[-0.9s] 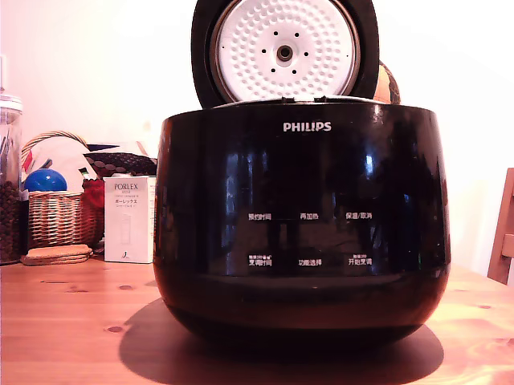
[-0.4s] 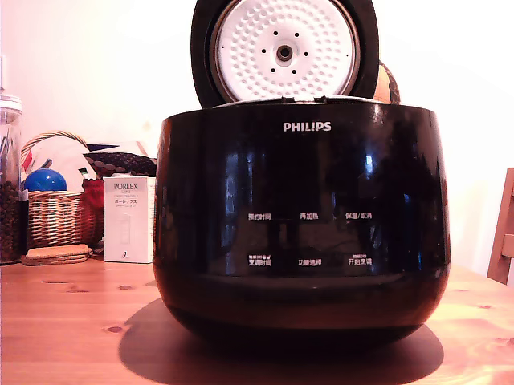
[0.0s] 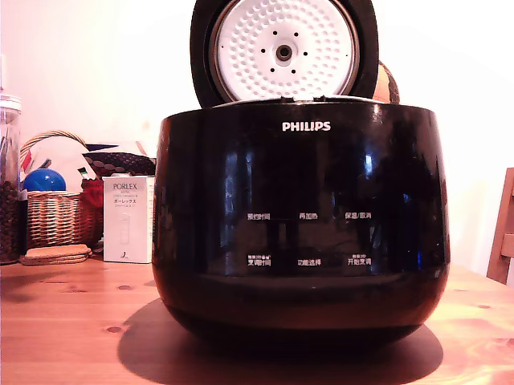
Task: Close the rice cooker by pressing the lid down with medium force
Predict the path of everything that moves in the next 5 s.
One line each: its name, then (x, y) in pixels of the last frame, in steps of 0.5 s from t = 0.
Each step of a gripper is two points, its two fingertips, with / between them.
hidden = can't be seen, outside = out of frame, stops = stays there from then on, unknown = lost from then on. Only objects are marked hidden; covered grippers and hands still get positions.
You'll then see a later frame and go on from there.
black rice cooker lid: (284, 48) (284, 48) (285, 45) (286, 43) (288, 41) (290, 44) (293, 47) (296, 52) (299, 54) (301, 58) (302, 69)

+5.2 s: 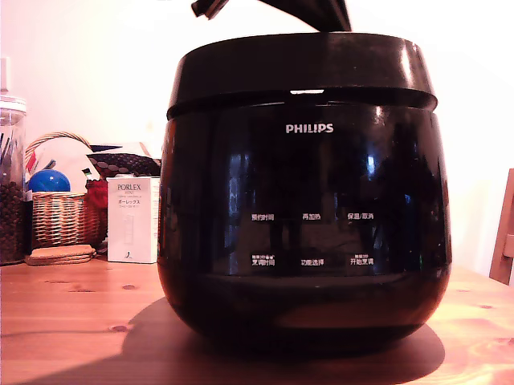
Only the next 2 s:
black robot gripper: (341, 39)/(352, 37) (343, 43)/(354, 41) (341, 47)/(352, 44) (341, 52)/(352, 49) (321, 53)/(333, 50)

